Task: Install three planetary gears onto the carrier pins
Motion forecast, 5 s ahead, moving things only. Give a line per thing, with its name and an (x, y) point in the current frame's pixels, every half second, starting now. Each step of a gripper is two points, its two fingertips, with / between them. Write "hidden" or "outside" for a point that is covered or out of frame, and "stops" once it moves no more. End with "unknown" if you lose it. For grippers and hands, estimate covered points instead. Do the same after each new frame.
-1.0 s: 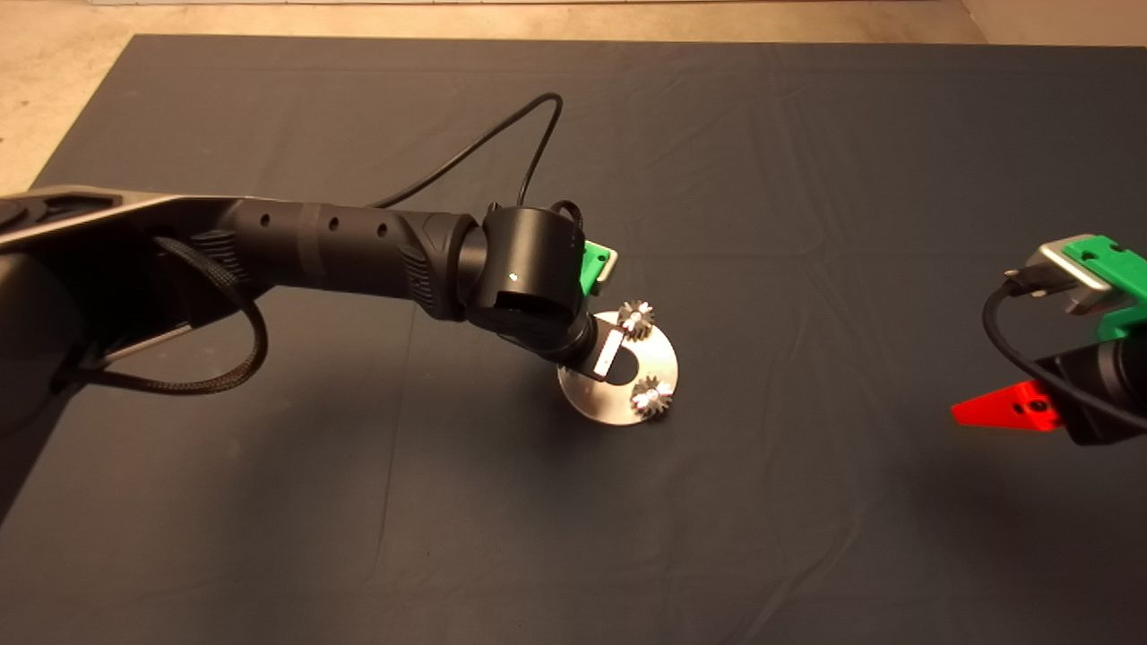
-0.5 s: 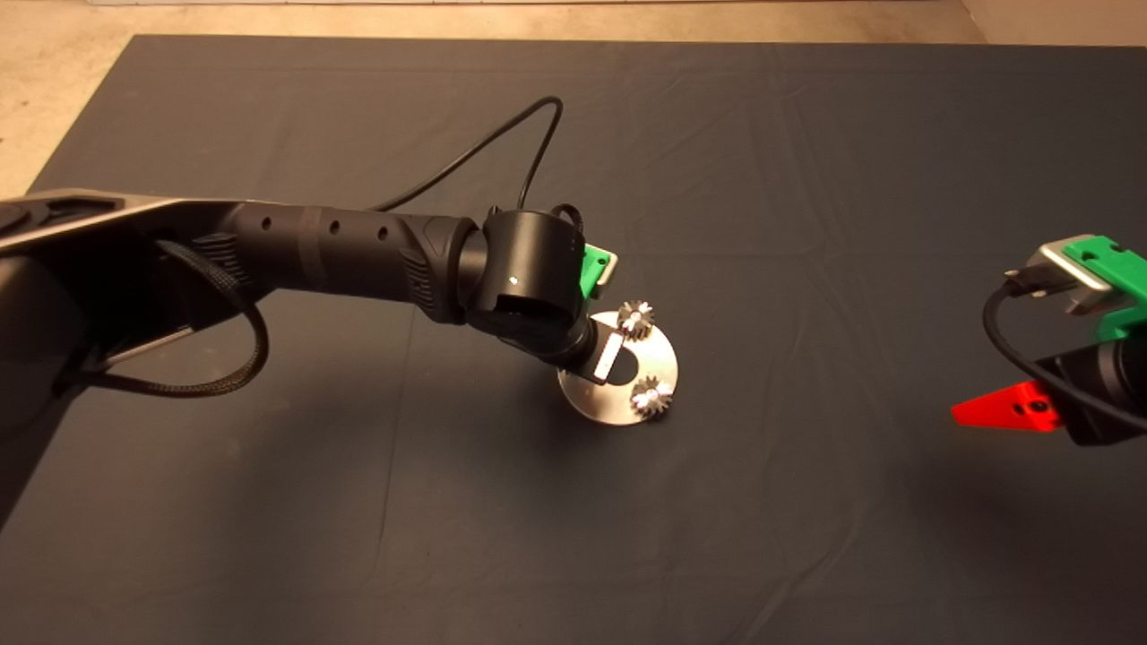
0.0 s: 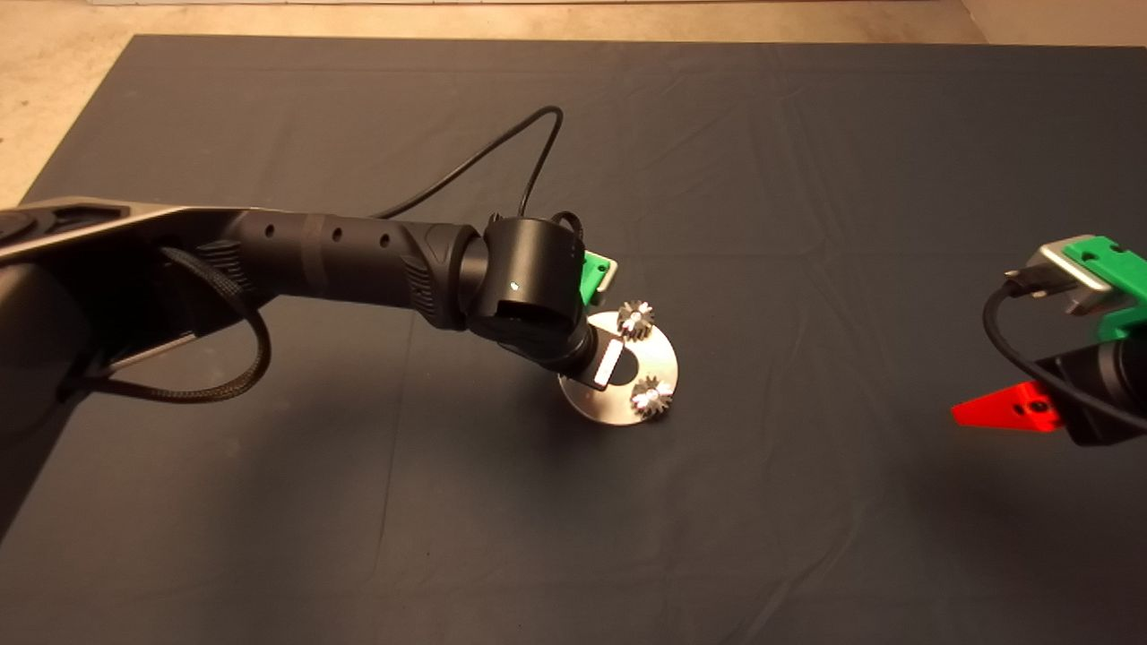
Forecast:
robot's left gripper: (563, 352)/(585, 361) (562, 357)/(585, 366) (569, 359)/(591, 368) (570, 359)/(592, 369) (567, 358)/(596, 370) (562, 356)/(602, 372) (498, 311)/(546, 329) (377, 397)/(443, 418) (347, 471)/(418, 489) (278, 566)/(351, 571) outside
robot's right gripper: (967, 413)/(1054, 390) (968, 409)/(1056, 386) (969, 407)/(1058, 383) (970, 407)/(1057, 383) (970, 408)/(1057, 383) (971, 407)/(1059, 383) (951, 396)/(1038, 369) (949, 298)/(1056, 258) (953, 480)/(1045, 466) (1032, 568)/(1139, 576) outside

